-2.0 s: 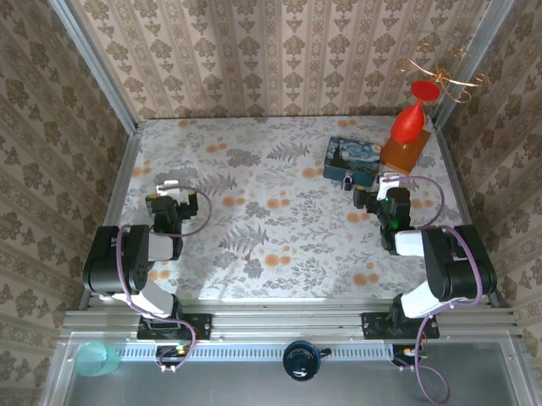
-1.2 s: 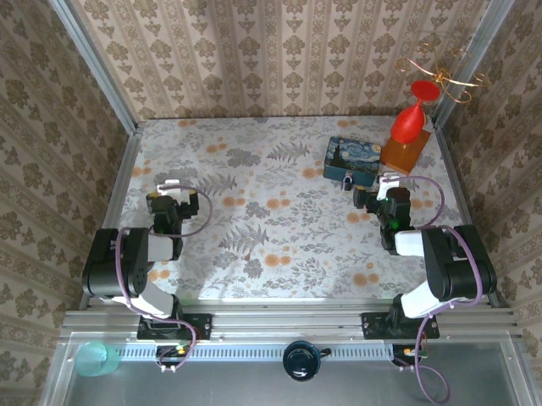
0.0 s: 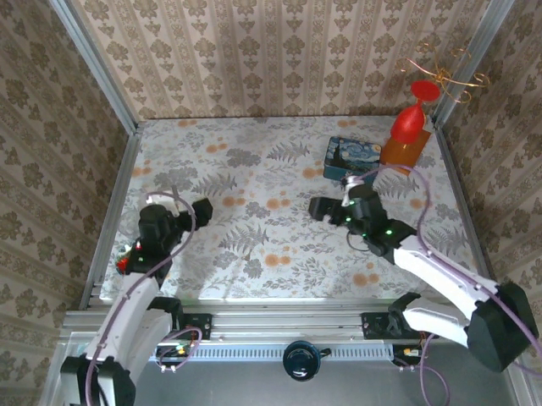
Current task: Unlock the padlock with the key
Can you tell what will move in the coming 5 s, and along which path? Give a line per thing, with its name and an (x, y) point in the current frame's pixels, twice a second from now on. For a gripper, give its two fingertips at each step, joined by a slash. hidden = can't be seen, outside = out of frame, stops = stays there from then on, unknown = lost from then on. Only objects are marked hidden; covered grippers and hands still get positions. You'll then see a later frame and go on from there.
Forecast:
robot's left gripper: (178, 205)/(205, 199) (178, 229)/(205, 225) (164, 240)/(193, 232) (156, 246)/(185, 235) (155, 247)/(184, 235) (154, 247)/(183, 235) (154, 247)/(183, 235) (153, 247)/(182, 235) (152, 247)/(181, 235) (156, 244)/(185, 233) (210, 219)/(231, 223)
robot's right gripper: (314, 202)/(340, 205) (255, 241)/(275, 240) (241, 252)/(255, 250) (239, 254)/(251, 251) (242, 258)/(252, 255) (245, 257)/(253, 254) (247, 257)/(256, 254) (247, 259)/(258, 255) (254, 259)/(257, 258) (258, 246)/(259, 246) (263, 218)/(264, 218)

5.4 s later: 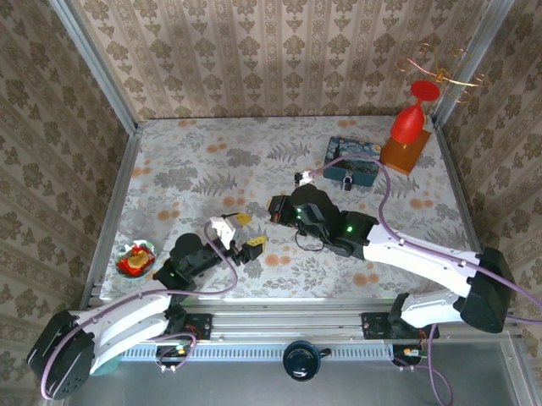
small silver key: (267, 206) (263, 208) (261, 210) (260, 210) (259, 204) (267, 205) (274, 207) (276, 209) (277, 211) (278, 210) (279, 204)
robot's left gripper: (251, 218)/(265, 235) (259, 214)/(268, 227) (263, 210)/(270, 220) (265, 212)/(265, 212) (259, 208)/(260, 208) (262, 200)/(262, 200) (273, 207)/(273, 208) (275, 209)/(275, 210) (274, 209)/(275, 210) (275, 210)/(276, 211) (257, 189)/(266, 203)
robot's right gripper: (272, 203)/(272, 203) (268, 205)/(268, 205) (265, 207)/(265, 207) (265, 207)/(265, 207) (271, 200)/(281, 205) (288, 199)/(300, 206) (283, 203)/(292, 211) (278, 207)/(283, 211) (277, 211)/(280, 215) (278, 214)/(280, 215) (292, 200)/(293, 201)

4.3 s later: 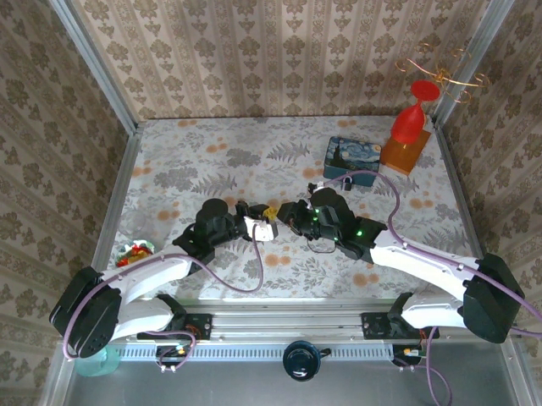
small silver key: (278, 212) (279, 206) (280, 200) (280, 195) (278, 192) (276, 191) (260, 187) (256, 196) (261, 203) stops
robot's left gripper: (276, 210)/(276, 211) (270, 200)/(273, 210) (253, 189)/(264, 198) (260, 188)/(265, 189) (268, 189)/(270, 189) (270, 190)/(271, 190) (256, 182)/(256, 182) (254, 196)/(255, 196) (259, 201)/(260, 201) stops
robot's right gripper: (277, 213)/(280, 215) (283, 208)/(284, 208) (288, 202)/(288, 202) (280, 198)/(281, 198) (279, 196)/(280, 196) (279, 195)/(279, 195) (279, 194)/(291, 193) (272, 203)/(284, 201) (266, 203)/(271, 201) (264, 205)/(267, 203) (265, 206)/(266, 204)

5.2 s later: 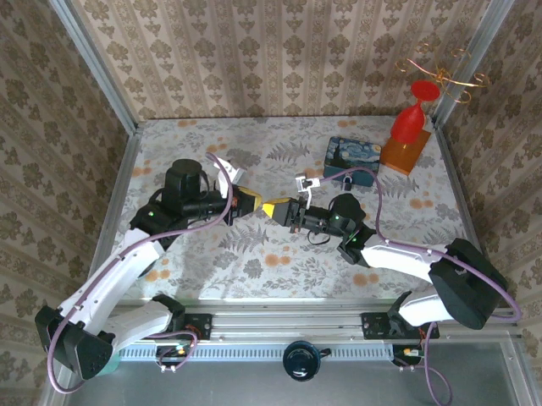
small silver key: (261, 203) (265, 200) (311, 202) (358, 204) (372, 204) (371, 208) (367, 209) (355, 208) (332, 214) (322, 216) (318, 222)
blue Starry Night tin box: (351, 161) (351, 161) (351, 161) (351, 161) (351, 161) (353, 159) (349, 161) (326, 171) (290, 188) (278, 197) (280, 198)
robot's left gripper: (261, 199)/(261, 199) (255, 190)/(261, 195) (261, 181)/(274, 184) (315, 182)/(329, 185) (336, 182)/(350, 185) (344, 181)/(358, 184) (340, 182)/(347, 183) (304, 187)/(311, 187) (262, 210)/(269, 210) (274, 224)/(281, 224) (269, 227)/(283, 228)
robot's right gripper: (265, 206)/(266, 205) (269, 205)/(269, 205) (316, 198)/(317, 198) (365, 205)/(365, 205) (374, 208)/(374, 208) (372, 212)/(373, 212) (369, 212)/(370, 212) (359, 212)/(360, 212) (337, 218)/(337, 218) (324, 222)/(325, 222) (323, 228)/(324, 228)

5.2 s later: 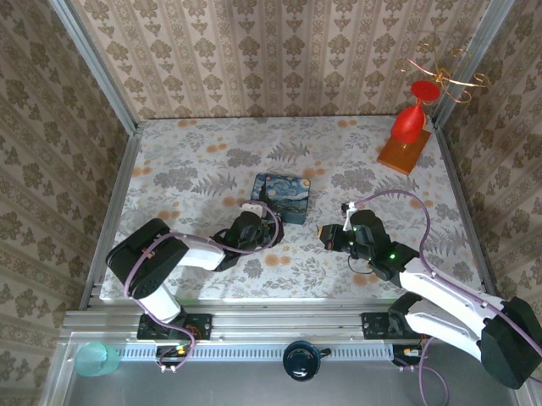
small silver key: (316, 225) (309, 229) (306, 231) (301, 232) (298, 228) (295, 226) (294, 225) (292, 225) (293, 222) stops
robot's left gripper: (266, 226)/(281, 227) (273, 221)/(283, 222) (280, 221)/(282, 222) (284, 221)/(286, 221) (286, 223)/(288, 222) (288, 216)/(290, 215) (289, 213)/(291, 212) (288, 210)/(290, 209) stops
robot's right gripper: (320, 231)/(321, 231) (311, 235)/(312, 235) (311, 237)/(311, 237) (306, 233)/(307, 233) (301, 229)/(302, 230) (299, 232)/(300, 232) (296, 228)/(296, 228) (296, 228)/(296, 229) (297, 224)/(297, 224) stops

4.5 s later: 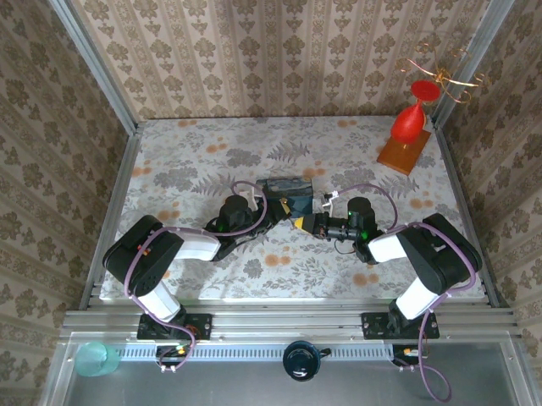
small silver key: (292, 221) (293, 219) (293, 218) (294, 217) (297, 215) (297, 216) (301, 235) hidden hidden hidden hidden
small dark padlock: (285, 206) (285, 206) (285, 205) (286, 205) (288, 205) (290, 205) (286, 204) (283, 213) hidden (276, 219) (276, 219)
robot's left gripper: (287, 211)/(289, 209) (288, 210)/(289, 208) (288, 208)/(289, 207) (288, 208)/(290, 207) (290, 208)/(291, 206) (294, 209)/(295, 208) (286, 206)/(288, 205) (285, 216)/(287, 215) (278, 220)/(283, 218) (267, 226)/(274, 223) (256, 226)/(264, 226)
robot's right gripper: (296, 223)/(296, 223) (297, 220)/(297, 220) (297, 219)/(297, 219) (298, 217)/(298, 218) (300, 216)/(300, 216) (298, 215)/(299, 215) (305, 217)/(310, 220) (299, 234)/(308, 235) (295, 241)/(304, 239) (294, 240)/(299, 239) (295, 230)/(295, 230)

